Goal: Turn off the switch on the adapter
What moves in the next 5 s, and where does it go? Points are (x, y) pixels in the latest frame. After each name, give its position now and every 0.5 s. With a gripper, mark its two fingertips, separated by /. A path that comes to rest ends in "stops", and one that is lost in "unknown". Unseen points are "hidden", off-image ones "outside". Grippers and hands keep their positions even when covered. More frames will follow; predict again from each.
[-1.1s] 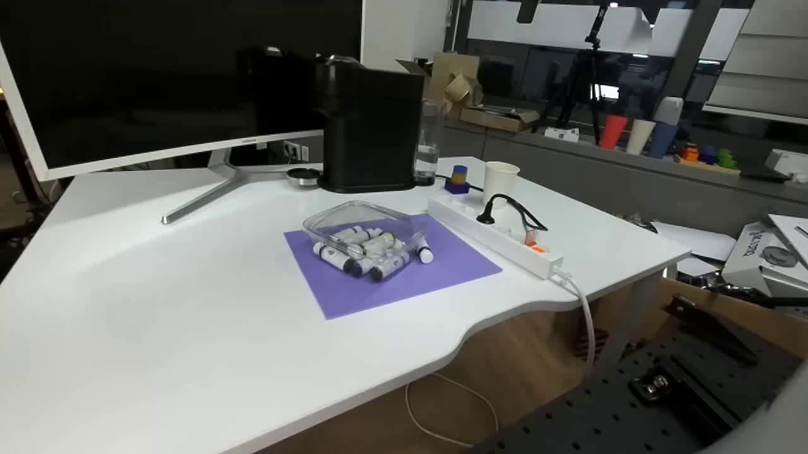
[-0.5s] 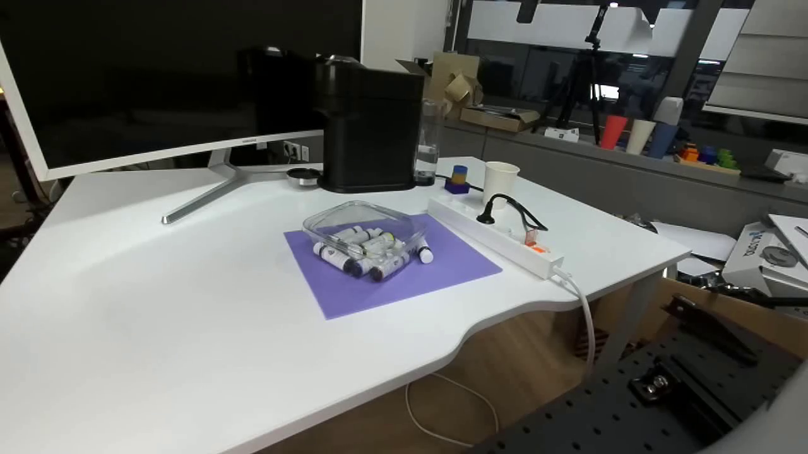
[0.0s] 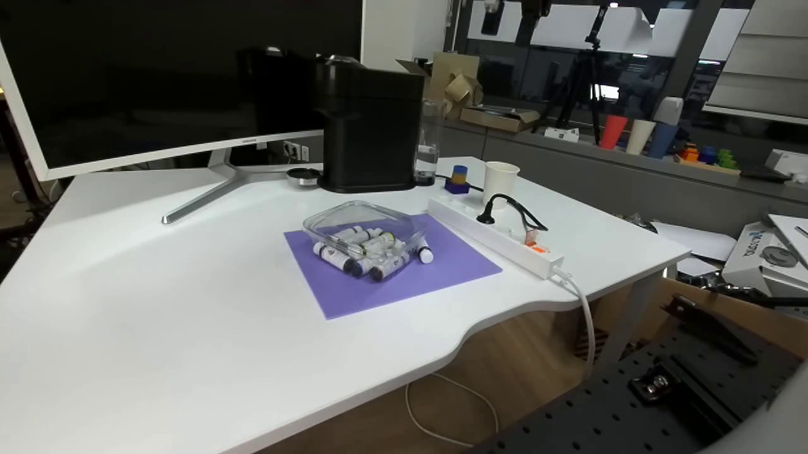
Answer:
gripper: (519, 46)/(490, 37) (538, 115)/(511, 121) (552, 179)/(533, 184) (542, 212)/(539, 213) (546, 229)/(546, 229) (542, 224)/(541, 224) (543, 231)/(543, 231) (546, 241)/(546, 241) (538, 246)/(538, 246) stops

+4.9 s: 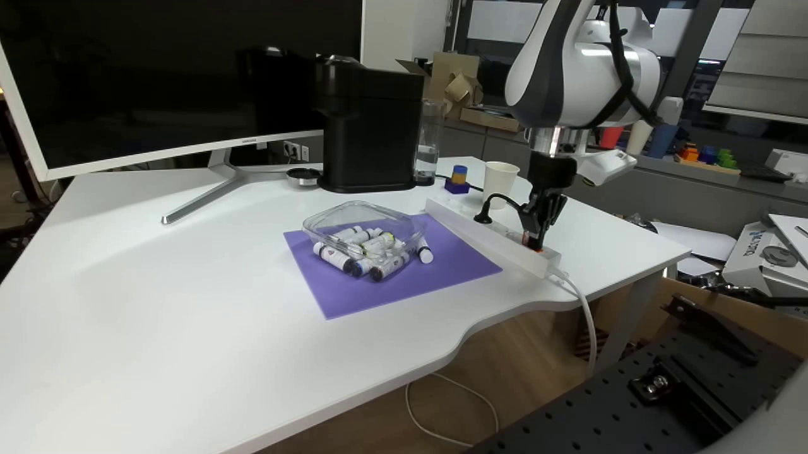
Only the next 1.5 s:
gripper: (534, 246)/(534, 246) (533, 245)/(533, 245) (526, 231)/(526, 232) (525, 165)/(514, 170)

